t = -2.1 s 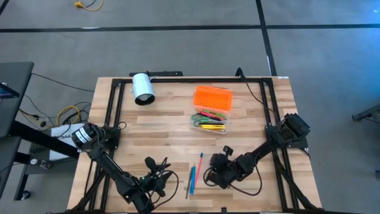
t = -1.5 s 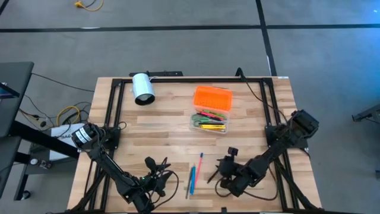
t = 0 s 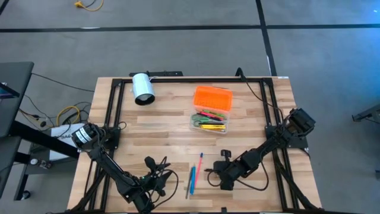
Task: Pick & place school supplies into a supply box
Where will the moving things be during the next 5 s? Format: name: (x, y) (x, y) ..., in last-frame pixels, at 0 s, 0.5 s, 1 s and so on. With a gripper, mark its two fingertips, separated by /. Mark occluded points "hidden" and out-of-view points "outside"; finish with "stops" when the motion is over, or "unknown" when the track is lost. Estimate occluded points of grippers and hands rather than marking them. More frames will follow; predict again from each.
black pen: (218, 171) (218, 171) (218, 171) (218, 170) (218, 170) (219, 168) (217, 153) (213, 131) (211, 123) stops
robot's left gripper: (171, 164)/(173, 171) (171, 164)/(173, 171) (171, 164)/(173, 170) (171, 163)/(174, 169) (172, 162)/(174, 169) (172, 162)/(174, 169) (172, 163)/(174, 169) (171, 163)/(174, 169) (171, 162)/(173, 169) (171, 162)/(173, 169) (179, 173)/(180, 180)
robot's right gripper: (218, 171)/(218, 170) (219, 173)/(219, 172) (221, 175)/(221, 171) (221, 173)/(221, 171) (220, 172)/(220, 171) (221, 168)/(221, 168) (216, 154)/(216, 154) (213, 128)/(213, 128) (211, 123)/(212, 121) (210, 124)/(212, 120) (209, 149)/(210, 144)

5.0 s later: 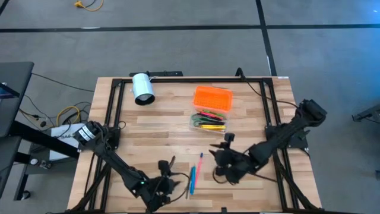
gray pen: (189, 183) (189, 183) (187, 178) (178, 159) (172, 160) (170, 165) (166, 167) (163, 168) (159, 170) (162, 167) (164, 162)
robot's left gripper: (179, 173)/(180, 180) (193, 179)/(191, 186) (193, 178)/(191, 185) (182, 165)/(181, 171) (178, 164)/(178, 171) (173, 170)/(173, 177) (172, 176)/(171, 183) (160, 180)/(160, 187) (156, 178)/(156, 185) (160, 166)/(161, 172) (158, 163)/(160, 170)
robot's right gripper: (209, 149)/(210, 144) (214, 160)/(214, 155) (215, 161)/(215, 157) (215, 162)/(215, 157) (216, 163)/(217, 159) (216, 163)/(217, 158) (216, 163)/(217, 158) (216, 163)/(217, 158) (216, 162)/(217, 157) (215, 162)/(216, 157) (215, 171)/(215, 166)

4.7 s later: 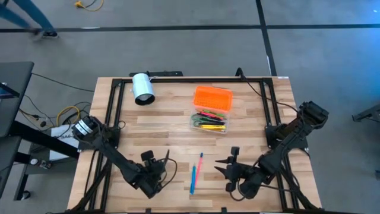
gray pen: (164, 165) (164, 160) (165, 158) (165, 159) (164, 159) (164, 159) (164, 160) (164, 163) (167, 164) (178, 153) (201, 127)
robot's left gripper: (160, 165)/(162, 171) (156, 165)/(158, 170) (156, 170)/(157, 173) (156, 170)/(157, 172) (158, 167)/(158, 171) (158, 168)/(158, 171) (158, 170)/(158, 170) (160, 169)/(160, 169) (168, 163)/(168, 163) (180, 153)/(180, 153) (200, 132)/(200, 132)
robot's right gripper: (215, 166)/(215, 161) (215, 172)/(216, 167) (215, 172)/(216, 167) (216, 173)/(216, 168) (215, 172)/(215, 167) (215, 172)/(215, 167) (215, 172)/(215, 167) (215, 172)/(215, 167) (215, 173)/(216, 168) (222, 171)/(223, 167) (225, 173)/(226, 168)

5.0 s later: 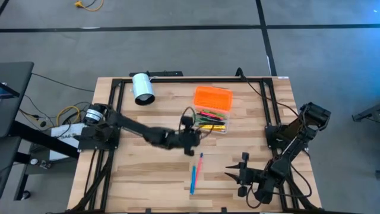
gray pen: (201, 127) (210, 117) (209, 118) (209, 119) stops
pink pen: (198, 170) (198, 170) (198, 170) (198, 170) (198, 170) (198, 170) (198, 170) (198, 170) (198, 170) (199, 170) (205, 165)
robot's left gripper: (200, 132)/(200, 132) (208, 118)/(208, 118) (209, 118)/(209, 118) (207, 115)/(207, 115) (207, 113)/(208, 119) (202, 138)/(201, 146) (185, 169)/(184, 177) (180, 170)/(179, 178) stops
robot's right gripper: (225, 173)/(226, 168) (225, 172)/(226, 167) (222, 167)/(223, 163) (220, 163)/(220, 158) (220, 163)/(220, 158) (214, 170)/(213, 165) (202, 173)/(202, 168) (194, 166)/(194, 162) (196, 167)/(196, 163) (197, 167)/(198, 163) (204, 168)/(204, 164)

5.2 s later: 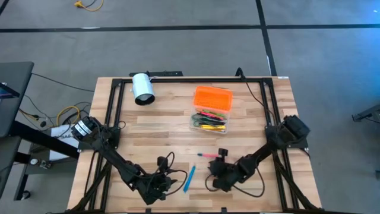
pink pen: (213, 156) (213, 140) (212, 133) (212, 130) (211, 128) (211, 125) (215, 137) (216, 139) (213, 147) stops
robot's right gripper: (210, 168)/(211, 164) (214, 157)/(215, 153) (210, 143)/(211, 139) (211, 137)/(212, 133) (211, 134)/(212, 130) (211, 137)/(211, 133) (211, 142)/(211, 140) (212, 147)/(212, 145) (214, 152)/(214, 151) (216, 158)/(216, 158) (215, 154)/(215, 154)

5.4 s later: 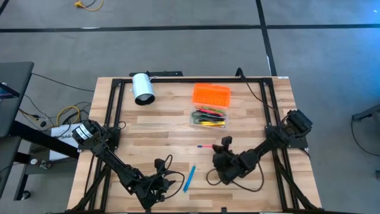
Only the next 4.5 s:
pink pen: (213, 146) (211, 126) (209, 117) (209, 113) stops
blue pen: (189, 178) (189, 178) (189, 178) (189, 178) (189, 178) (189, 178) (188, 176) (186, 173) (185, 168) (183, 165)
robot's left gripper: (176, 172)/(176, 180) (176, 172)/(176, 180) (176, 172)/(176, 180) (175, 172)/(176, 180) (178, 174)/(178, 183) (191, 173)/(191, 181) (197, 181)/(195, 189) (191, 176)/(189, 184) (182, 167)/(180, 174) (184, 159)/(183, 167)
robot's right gripper: (213, 146)/(213, 146) (211, 126)/(211, 126) (210, 116)/(210, 116) (209, 115)/(210, 113) (207, 118)/(209, 115) (211, 138)/(212, 135) (214, 148)/(216, 144) (215, 148)/(216, 144) (215, 148)/(216, 144) (215, 152)/(216, 149)

